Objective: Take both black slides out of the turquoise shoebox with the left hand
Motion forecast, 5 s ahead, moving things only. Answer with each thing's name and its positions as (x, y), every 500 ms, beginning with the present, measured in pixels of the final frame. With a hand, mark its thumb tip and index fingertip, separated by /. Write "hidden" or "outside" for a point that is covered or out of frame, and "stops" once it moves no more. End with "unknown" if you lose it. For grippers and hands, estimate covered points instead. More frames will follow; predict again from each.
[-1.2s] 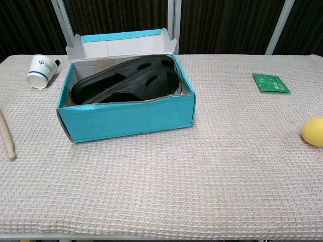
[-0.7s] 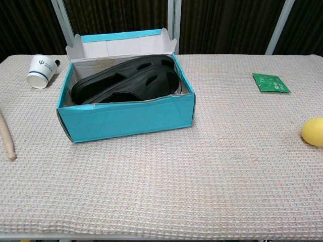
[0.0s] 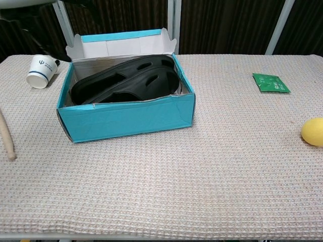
black slide sandal: (132, 90) (132, 90) (132, 91) (132, 90) (131, 89) (127, 89) (125, 71) (126, 41) (173, 65) (216, 122) (232, 153)
black slide sandal: (123, 80) (123, 80) (123, 81) (123, 81) (123, 80) (126, 78) (129, 79) (129, 81) stops
left robot hand: (70, 60)/(99, 23) (117, 87)/(152, 57) (119, 92)/(148, 59) (117, 102)/(143, 67) (109, 101)/(139, 71) (113, 93)/(138, 69) (112, 70)/(132, 49) (105, 39)/(123, 18) (147, 60)/(170, 36) (200, 113)/(225, 89) (237, 122)/(248, 82)

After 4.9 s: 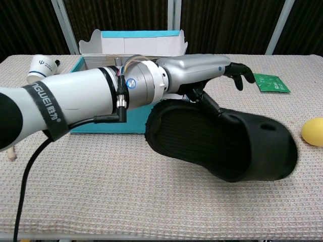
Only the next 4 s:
black slide sandal: (222, 141) (262, 188) stops
black slide sandal: (129, 81) (129, 81) (129, 81) (129, 81) (130, 79) (132, 62) (139, 45) (162, 85) (166, 122)
turquoise shoebox: (125, 87) (125, 87) (125, 87) (125, 87) (126, 87) (133, 86) stops
left robot hand: (239, 123)/(253, 82) (216, 112)/(221, 72) (141, 77)/(156, 36) (110, 87)/(121, 63) (115, 87)/(123, 68) (114, 67)/(122, 48) (112, 51)/(124, 27) (127, 86)/(146, 62) (140, 117)/(168, 76)

